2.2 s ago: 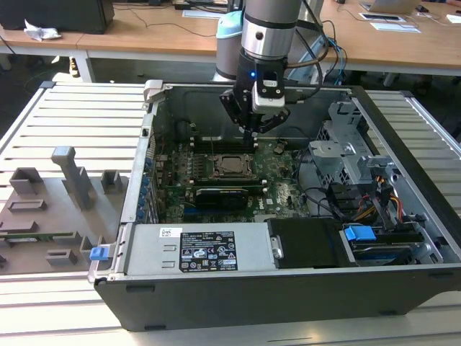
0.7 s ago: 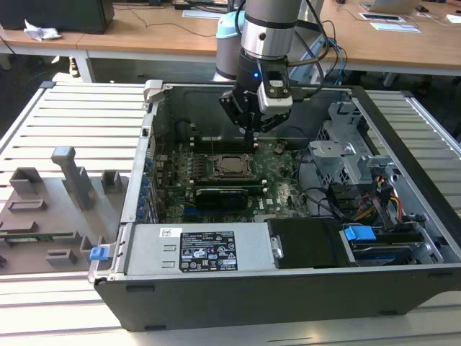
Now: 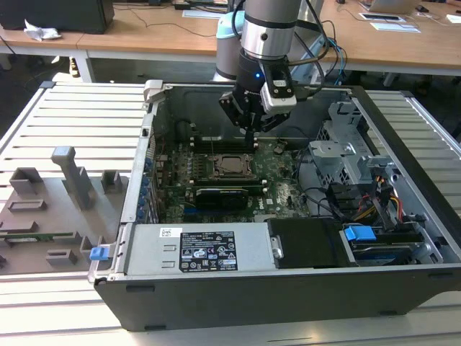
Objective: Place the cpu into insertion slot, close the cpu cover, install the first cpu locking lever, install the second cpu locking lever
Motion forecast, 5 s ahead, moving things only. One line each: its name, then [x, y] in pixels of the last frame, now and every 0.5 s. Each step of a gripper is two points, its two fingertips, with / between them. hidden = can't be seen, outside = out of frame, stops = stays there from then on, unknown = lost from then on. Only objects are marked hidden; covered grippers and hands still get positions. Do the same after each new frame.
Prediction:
gripper: [249, 145]/[249, 145] [249, 145]/[249, 145] [249, 145]/[249, 145] [250, 145]/[250, 145] [250, 145]/[250, 145] [250, 145]/[250, 145] [250, 144]/[250, 144] [250, 140]/[249, 140] [249, 140]/[248, 140] [243, 140]/[243, 140] [236, 140]/[236, 140]

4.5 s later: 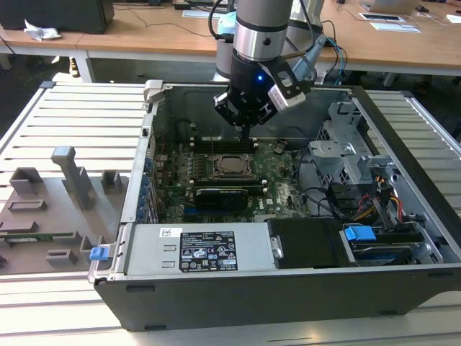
gripper: [243, 140]/[243, 140] [236, 140]/[236, 140] [231, 140]/[231, 140] [225, 140]/[225, 140] [221, 140]/[221, 140] [215, 140]/[215, 140] [212, 138]/[212, 138] [208, 134]/[208, 134] stops

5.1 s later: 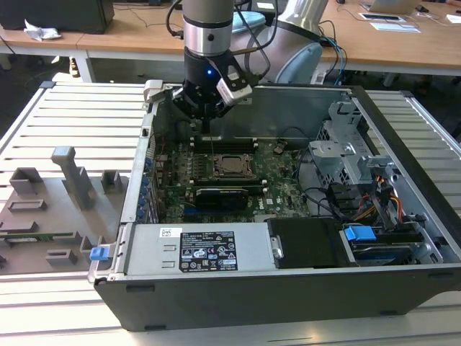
metal CPU locking lever: [212, 146] [213, 146] [214, 145] [222, 147] [228, 149] stops
gripper: [206, 133]/[206, 133] [207, 134]/[206, 134] [208, 134]/[208, 134] [214, 136]/[213, 136] [215, 137]/[214, 137] [215, 138]/[214, 138] [215, 139]/[214, 139] [214, 143]/[214, 143] stops

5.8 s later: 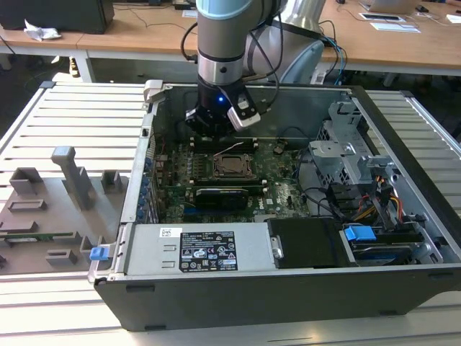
gripper: [216, 149]/[216, 149] [220, 150]/[219, 150] [224, 149]/[224, 149] [229, 149]/[228, 149] [235, 150]/[235, 150] [238, 151]/[237, 151] stops

